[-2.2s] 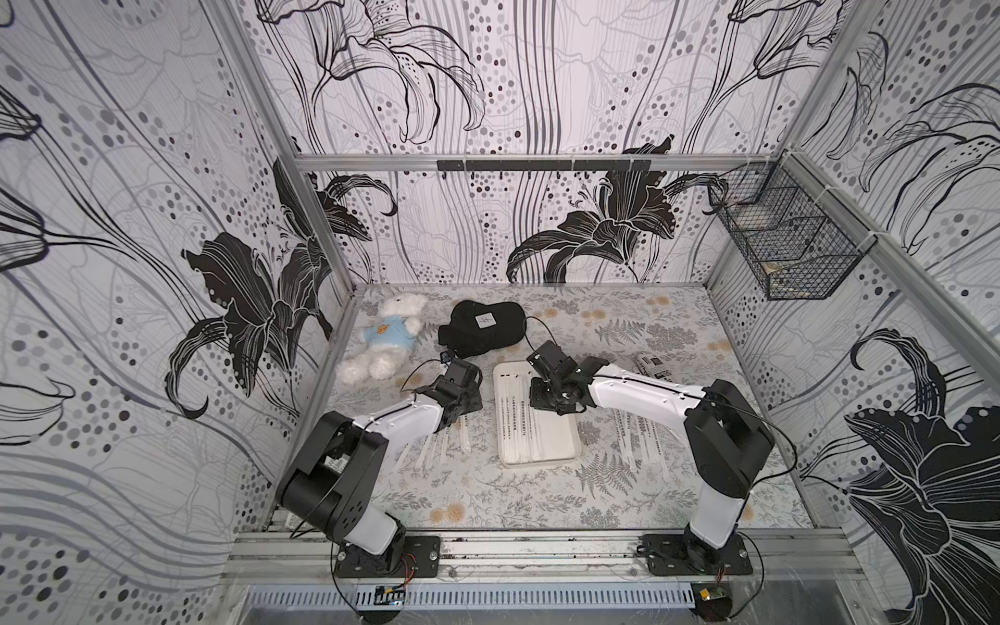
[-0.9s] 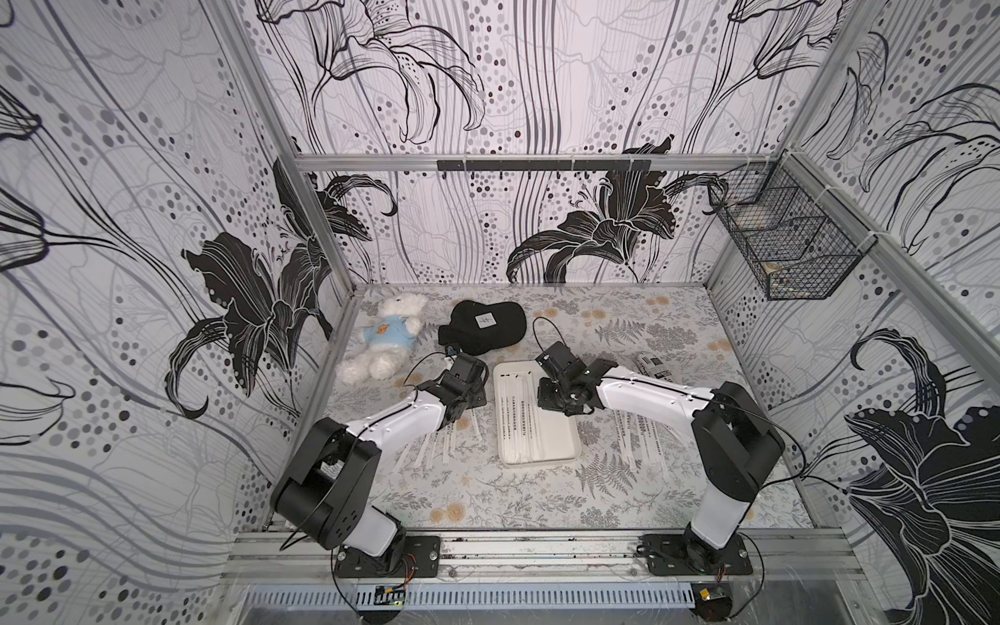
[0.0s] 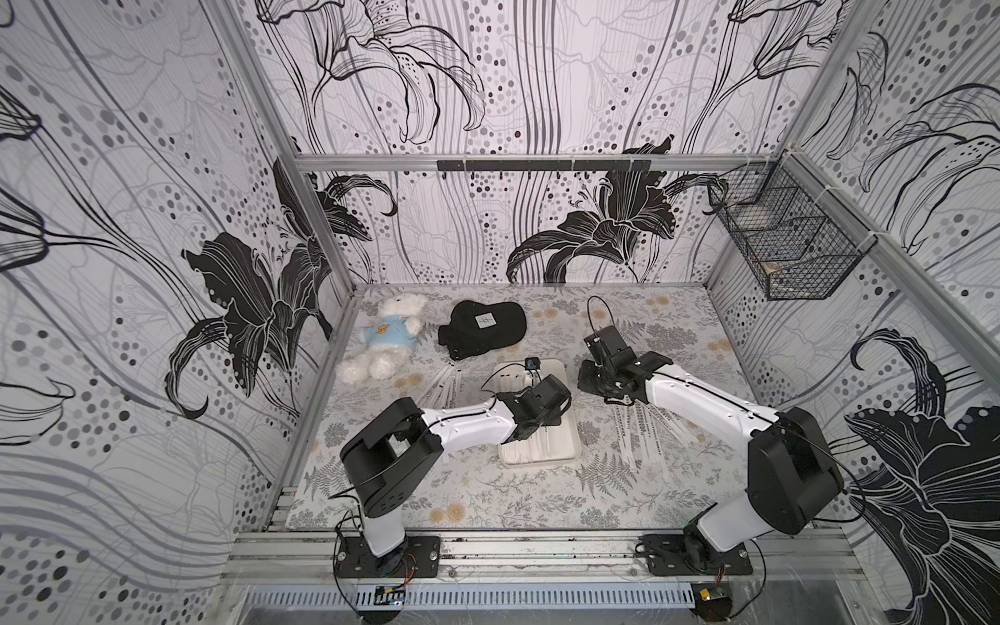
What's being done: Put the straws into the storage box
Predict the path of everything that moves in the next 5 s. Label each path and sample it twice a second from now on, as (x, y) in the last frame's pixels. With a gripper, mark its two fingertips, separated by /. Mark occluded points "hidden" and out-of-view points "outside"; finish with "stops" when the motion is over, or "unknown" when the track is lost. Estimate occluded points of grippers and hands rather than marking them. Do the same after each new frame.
paper-wrapped straw: (620, 423) (620, 423) (620, 423) (620, 423) (620, 423) (620, 423) (616, 422) (552, 402) (544, 416) stops
robot's left gripper: (542, 404)/(543, 404) (539, 412)/(539, 412) (536, 411)/(542, 410) (537, 406)/(546, 405) (478, 375)/(503, 370) (470, 384)/(494, 378) (472, 384)/(496, 378) (466, 393)/(490, 387) (468, 401)/(491, 395) (469, 401)/(492, 395) (461, 399)/(482, 392)
robot's right gripper: (583, 381)/(590, 383) (583, 382)/(589, 384) (583, 385)/(589, 387) (592, 383)/(599, 385) (614, 414)/(622, 415) (611, 418)/(617, 418) (610, 418)/(612, 418) (550, 386)/(552, 386) (548, 410)/(550, 410) stops

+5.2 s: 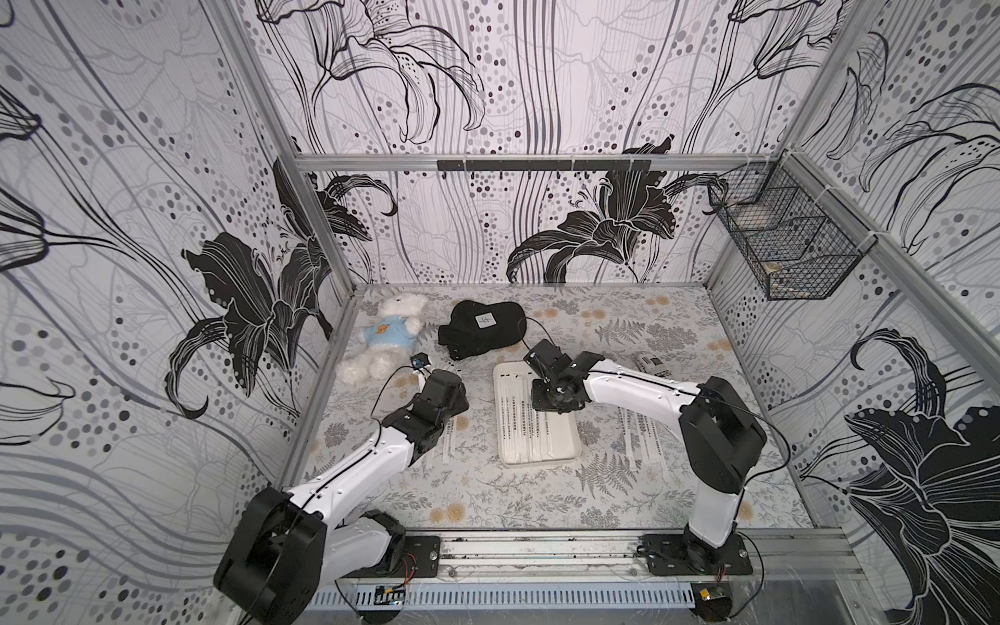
paper-wrapped straw: (452, 416) (452, 416) (453, 415) (467, 409) (496, 397) (521, 391) (524, 401) (525, 408) stops
robot's left gripper: (443, 395)/(460, 387) (452, 401)/(462, 398) (453, 401)/(462, 399) (458, 402)/(460, 401) (487, 380)/(488, 380) (541, 387)/(542, 387) (547, 394)/(548, 394) stops
robot's right gripper: (538, 403)/(550, 404) (542, 399)/(553, 399) (545, 402)/(554, 403) (546, 402)/(554, 402) (568, 382)/(575, 384) (587, 383)/(594, 384) (591, 386)/(598, 388) stops

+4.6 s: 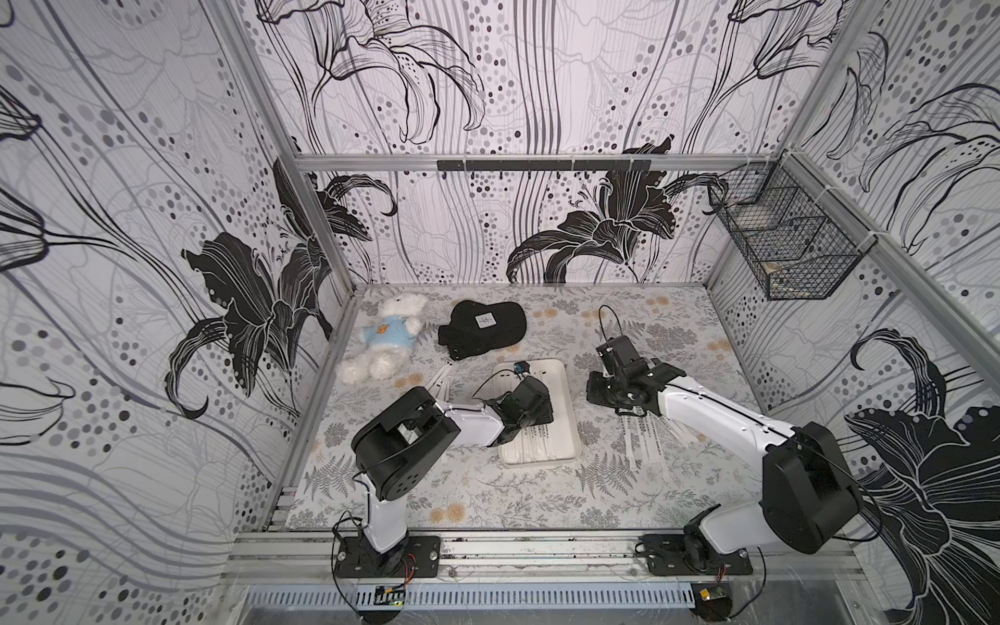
paper-wrapped straw: (628, 427) (628, 427) (628, 427) (623, 425) (598, 420) (572, 414) (551, 411) stops
robot's left gripper: (543, 404)/(544, 404) (545, 398)/(550, 397) (528, 384)/(541, 382) (480, 387)/(499, 382) (481, 388)/(500, 383) (481, 392)/(499, 387) (482, 399)/(499, 394) (482, 401)/(500, 397) (483, 401)/(500, 397) (482, 402)/(499, 398) (484, 390)/(505, 385)
robot's right gripper: (589, 393)/(594, 394) (589, 393)/(595, 394) (613, 410)/(622, 411) (617, 413)/(624, 413) (613, 413)/(615, 413) (580, 396)/(582, 396) (553, 390)/(555, 390) (553, 398)/(555, 398) (549, 398)/(551, 398) (547, 395)/(555, 397) (618, 403)/(627, 405)

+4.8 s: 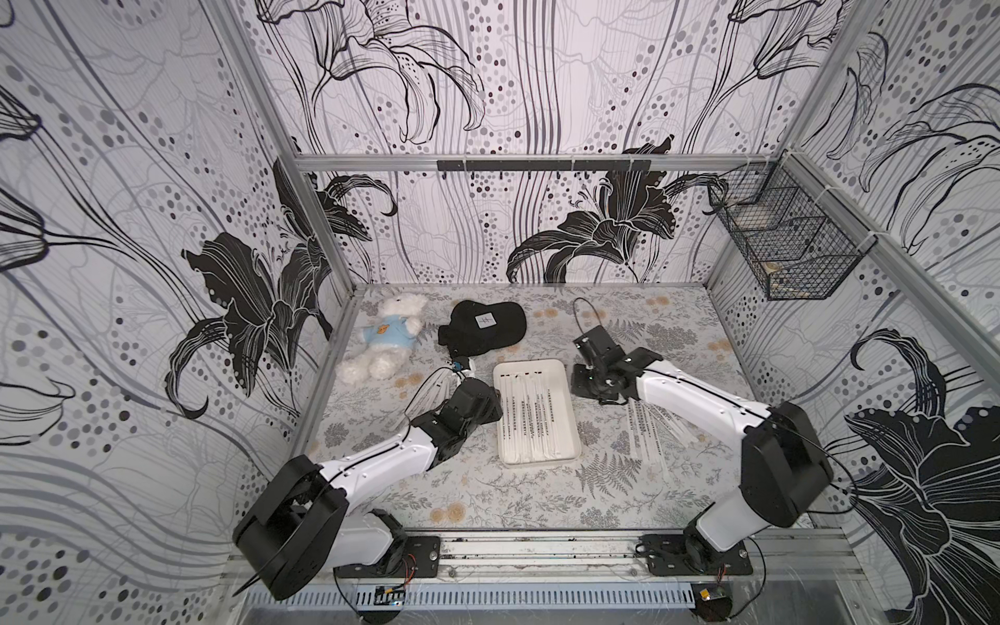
paper-wrapped straw: (639, 419) (639, 419) (634, 417) (626, 414) (603, 406) (561, 391) (553, 406) stops
robot's left gripper: (481, 398)/(499, 393) (497, 397)/(519, 395) (497, 398)/(519, 396) (497, 398)/(518, 396) (497, 398)/(518, 396) (487, 397)/(508, 393) (482, 399)/(503, 395) (482, 399)/(503, 394) (482, 399)/(503, 394) (482, 398)/(503, 393) (508, 396)/(531, 395)
robot's right gripper: (577, 387)/(584, 388) (623, 413)/(632, 414) (623, 413)/(626, 413) (612, 416)/(620, 417) (611, 417)/(614, 417) (559, 387)/(561, 387) (553, 406)/(554, 406) (554, 410)/(556, 410) (551, 409)/(556, 410) (568, 396)/(574, 397) (633, 417)/(640, 418)

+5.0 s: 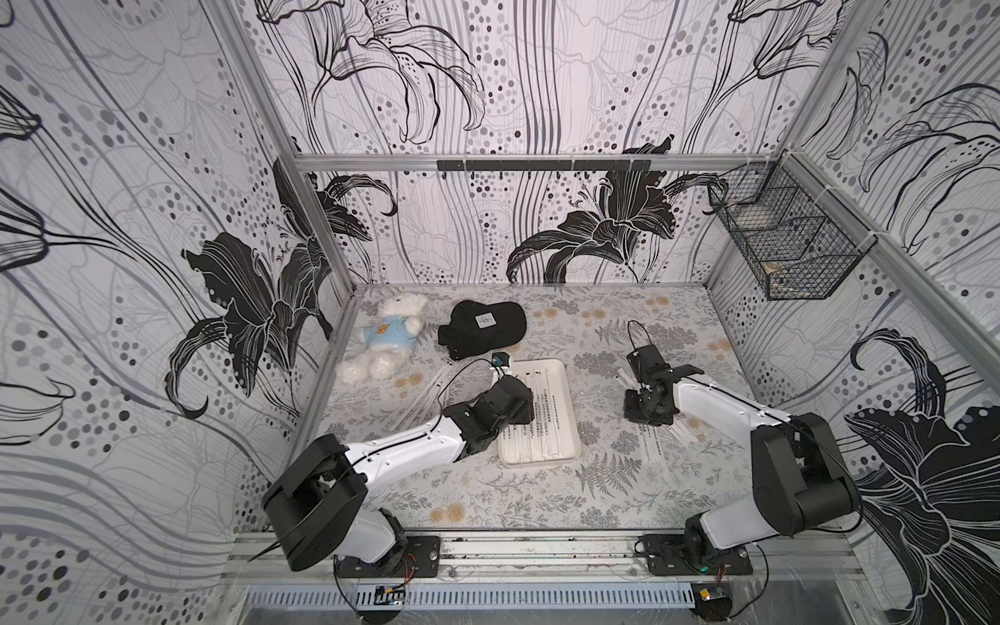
paper-wrapped straw: (645, 420) (642, 419) (612, 420) (588, 416) (564, 413) stops
paper-wrapped straw: (650, 417) (650, 417) (650, 417) (650, 417) (650, 417) (650, 417) (650, 417) (649, 417) (648, 417) (646, 417) (625, 413)
robot's left gripper: (508, 396)/(531, 395) (508, 399)/(531, 398) (507, 400)/(529, 399) (485, 394)/(507, 390) (483, 398)/(505, 393) (483, 398)/(504, 393) (482, 398)/(503, 394) (483, 396)/(504, 391) (496, 397)/(517, 394) stops
robot's right gripper: (633, 417)/(640, 418) (632, 419)/(638, 420) (608, 425)/(609, 425) (556, 391)/(558, 391) (553, 405)/(554, 405) (556, 410)/(558, 410) (557, 410)/(561, 410) (592, 395)/(597, 396) (637, 416)/(642, 417) (638, 419)/(643, 420) (619, 424)/(621, 424)

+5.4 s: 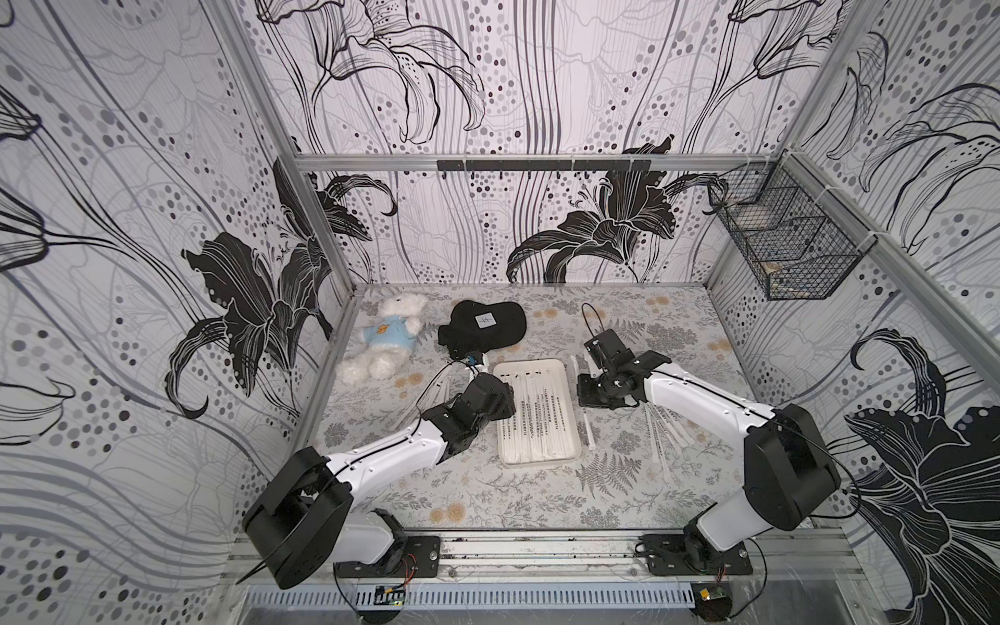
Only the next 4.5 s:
paper-wrapped straw: (583, 402) (558, 403) (561, 410) stops
paper-wrapped straw: (438, 425) (438, 425) (438, 425) (438, 425) (438, 425) (438, 425) (445, 423) (466, 420) (488, 416) (509, 413)
robot's left gripper: (491, 395)/(512, 391) (488, 397)/(509, 393) (487, 397)/(508, 393) (485, 397)/(507, 393) (437, 396)/(454, 389) (436, 418)/(448, 413) (443, 414)/(453, 411) (444, 416)/(450, 415) (457, 408)/(458, 407) (506, 402)/(508, 402)
robot's right gripper: (580, 400)/(582, 400) (560, 402)/(561, 402) (562, 408)/(564, 408) (561, 409)/(567, 409) (550, 386)/(557, 386) (549, 391)/(557, 391) (549, 390)/(556, 390) (549, 390)/(555, 390) (549, 390)/(555, 390) (558, 383)/(564, 384)

